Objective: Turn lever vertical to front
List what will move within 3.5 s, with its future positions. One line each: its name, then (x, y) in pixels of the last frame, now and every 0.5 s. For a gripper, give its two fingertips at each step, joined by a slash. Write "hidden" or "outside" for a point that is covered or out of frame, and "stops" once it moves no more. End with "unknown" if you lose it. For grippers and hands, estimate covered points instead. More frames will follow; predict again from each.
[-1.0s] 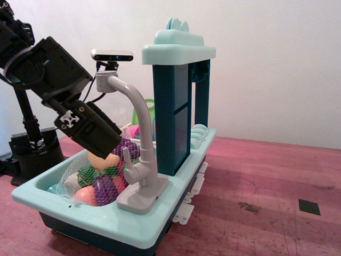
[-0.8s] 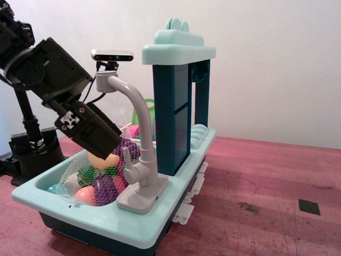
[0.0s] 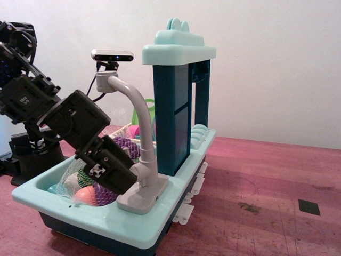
black robot gripper: (129, 186)/(131, 167) (143, 178)/(141, 161) (140, 174)/(138, 159) (115, 172)/(117, 159) (111, 179)/(112, 165) (109, 178)/(111, 165) (71, 153)/(77, 141) (68, 156)/(76, 145)

